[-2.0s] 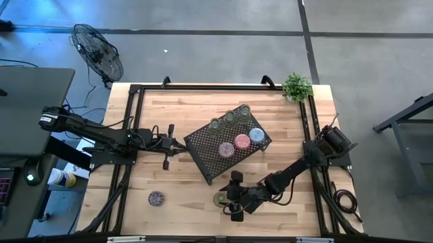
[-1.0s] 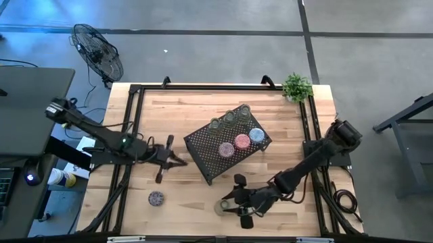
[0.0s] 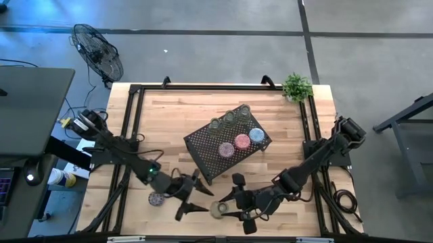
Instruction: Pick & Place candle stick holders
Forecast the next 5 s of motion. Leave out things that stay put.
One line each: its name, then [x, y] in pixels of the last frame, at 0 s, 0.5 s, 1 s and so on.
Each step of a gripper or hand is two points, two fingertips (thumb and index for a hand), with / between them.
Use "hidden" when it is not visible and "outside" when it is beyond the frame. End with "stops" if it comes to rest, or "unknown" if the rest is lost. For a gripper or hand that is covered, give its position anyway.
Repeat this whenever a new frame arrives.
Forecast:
green glass candlestick holder: [218, 210] [218, 205] [216, 205] [212, 197] [205, 170] [198, 144] [197, 138] stops
robot's left gripper: [213, 197]/[208, 211] [226, 203]/[219, 218] [226, 207]/[223, 214] [221, 196]/[219, 203] [202, 154]/[202, 161] [203, 132]/[204, 138] [204, 133]/[205, 139] [205, 134]/[206, 140] [205, 131]/[206, 140] [204, 128]/[206, 140] [204, 124]/[205, 138]
robot's right gripper: [222, 214]/[220, 203] [219, 210]/[217, 200] [218, 210]/[216, 199] [231, 209]/[228, 190] [247, 185]/[247, 183] [245, 185]/[245, 184] stops

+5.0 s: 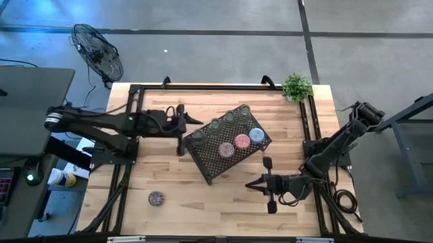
robot's left gripper: [204, 124]/[205, 138] [177, 171]/[177, 172] [159, 196]/[159, 197] [151, 195]/[154, 204] [150, 190]/[156, 205] [154, 191]/[160, 206] stops

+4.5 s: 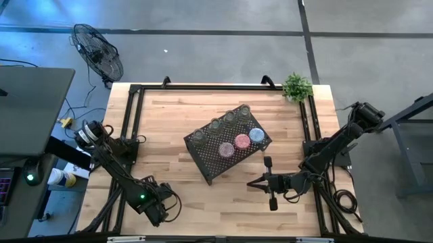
robot's left gripper: [157, 193]/[161, 207] [157, 192]/[161, 207] [155, 193]/[158, 206] [180, 181]/[183, 195] [202, 155]/[206, 169] [209, 151]/[213, 165] [211, 151]/[215, 166] [210, 150]/[214, 166] [214, 149]/[216, 166] [201, 166]/[201, 171] [180, 168]/[180, 168]

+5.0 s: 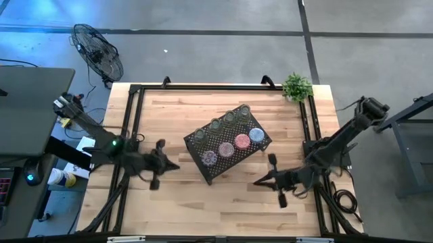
human hand: outside outside outside outside outside outside outside outside [29, 191]/[24, 178] [36, 181]/[28, 167] [38, 180]/[29, 165]
robot's left gripper: [180, 168]/[180, 168] [173, 142]/[173, 142] [171, 134]/[171, 134] [171, 131]/[171, 131] stops
robot's right gripper: [252, 185]/[252, 185] [270, 144]/[270, 144] [276, 128]/[276, 128] [275, 125]/[275, 125] stops

